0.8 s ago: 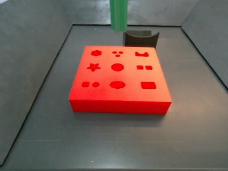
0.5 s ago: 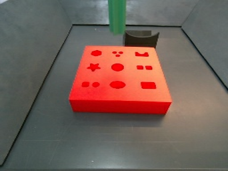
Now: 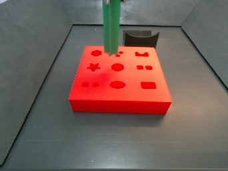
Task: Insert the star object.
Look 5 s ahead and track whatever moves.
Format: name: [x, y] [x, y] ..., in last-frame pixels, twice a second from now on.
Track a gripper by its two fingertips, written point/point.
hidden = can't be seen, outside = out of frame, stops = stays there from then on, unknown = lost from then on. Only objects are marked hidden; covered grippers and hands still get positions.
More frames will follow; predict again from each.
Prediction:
green star peg: [112, 24] [105, 25] [104, 25] [101, 26] [97, 28] [93, 34] [91, 36] [92, 37] [92, 38] [93, 43] [93, 50]
gripper: [124, 0]/[105, 2] [116, 6]/[100, 8] [115, 5]/[98, 7] [110, 8]/[93, 10] [106, 11]/[89, 14] [101, 20]/[85, 24] [100, 23]/[84, 26] [100, 23]/[84, 26] [101, 23]/[86, 27] [101, 29]/[86, 33] [102, 38]/[88, 41]

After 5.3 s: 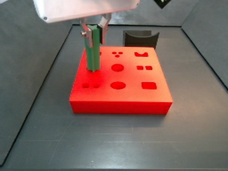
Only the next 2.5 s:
green star peg: [93, 54] [92, 59] [94, 59] [92, 60] stops
gripper: [102, 42]/[88, 46] [101, 47]/[87, 51] [103, 48]/[89, 51] [100, 49]/[86, 53] stops

